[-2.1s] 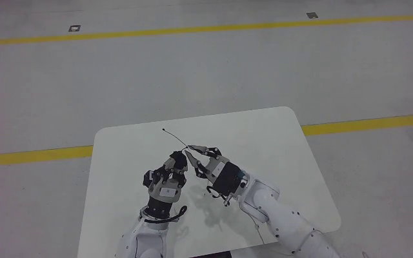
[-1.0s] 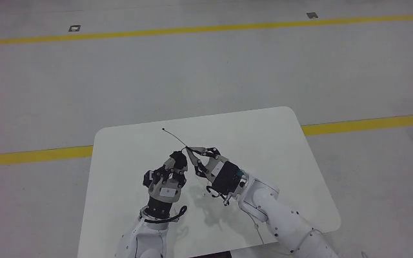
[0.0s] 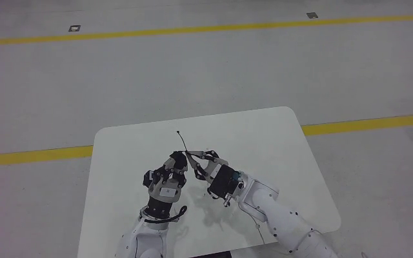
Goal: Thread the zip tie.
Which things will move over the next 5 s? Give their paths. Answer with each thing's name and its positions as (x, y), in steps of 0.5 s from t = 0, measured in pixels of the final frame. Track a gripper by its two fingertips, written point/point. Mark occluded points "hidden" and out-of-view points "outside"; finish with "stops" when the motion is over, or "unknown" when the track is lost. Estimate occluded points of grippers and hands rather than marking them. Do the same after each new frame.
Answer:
black zip tie: (184, 144) (187, 145) (187, 149) (188, 157) (190, 158) (191, 157) stops
robot's right gripper: (186, 151)/(186, 151) (186, 152)/(186, 152) (185, 155)/(186, 154) (186, 159)/(187, 159) (186, 162)/(187, 161) (188, 159)/(188, 159) (184, 174)/(197, 153) (187, 166)/(196, 152) (185, 170)/(195, 154) (188, 168)/(200, 150) (189, 159)/(196, 149)

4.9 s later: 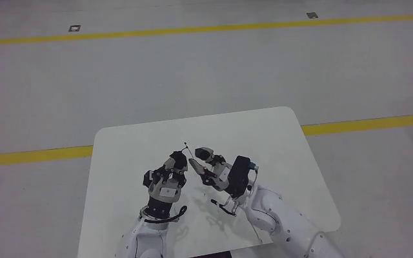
black zip tie: (192, 155) (192, 155) (192, 156) (192, 158) (192, 160) (192, 162) (192, 163) (194, 159) (195, 157) (189, 157) (181, 157)
black zip tie: (177, 156) (177, 156) (177, 156) (177, 157) (177, 158) (177, 158) (177, 158) (177, 157) (177, 157) (172, 157) (163, 157)
robot's left gripper: (178, 149)/(177, 149) (178, 149)/(177, 149) (178, 149)/(177, 149) (178, 149)/(177, 149) (178, 149)/(177, 149) (178, 149)/(177, 149) (178, 149)/(177, 149) (178, 149)/(177, 149) (178, 149)/(177, 149) (178, 149)/(177, 149) (160, 147)/(159, 147)
robot's right gripper: (190, 159)/(197, 149) (190, 155)/(190, 155) (190, 157)/(190, 156) (191, 158)/(191, 157) (190, 159)/(190, 159) (189, 161)/(189, 160) (189, 162)/(189, 161) (192, 160)/(199, 151) (202, 170)/(227, 138) (207, 166)/(231, 137) (229, 149)/(247, 132)

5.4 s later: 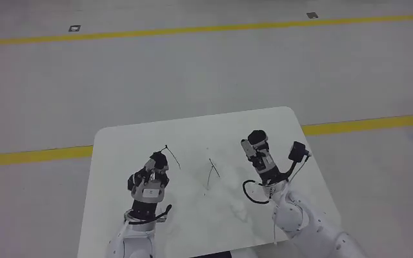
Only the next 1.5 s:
black zip tie: (174, 157) (177, 158) (180, 158) (183, 159)

